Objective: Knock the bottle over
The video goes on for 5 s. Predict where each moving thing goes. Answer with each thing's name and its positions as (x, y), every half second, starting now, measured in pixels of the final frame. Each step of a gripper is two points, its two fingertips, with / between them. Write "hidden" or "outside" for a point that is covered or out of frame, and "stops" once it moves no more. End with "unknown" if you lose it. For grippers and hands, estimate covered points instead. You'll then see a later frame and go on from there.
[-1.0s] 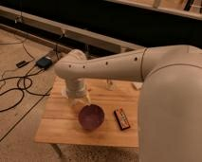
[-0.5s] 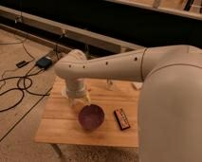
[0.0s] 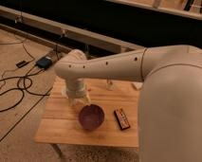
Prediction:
robot gripper: (71, 106)/(90, 104) (71, 106)/(90, 104) (71, 106)/(90, 104) (71, 106)/(90, 104) (77, 102)/(96, 100) (92, 96)/(110, 94) (109, 89)/(126, 88) (112, 83)/(127, 82) (114, 77)/(128, 75) (111, 77)/(123, 74) (109, 77)/(119, 74)

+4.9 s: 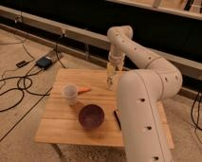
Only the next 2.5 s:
clear plastic bottle: (111, 79) hidden hidden hidden (95, 88) (92, 84)
robot gripper: (110, 77)/(120, 73) (106, 78)/(117, 75) (103, 79)/(115, 76) (96, 82)/(110, 78) (90, 85)/(106, 80) (90, 84)/(106, 80)

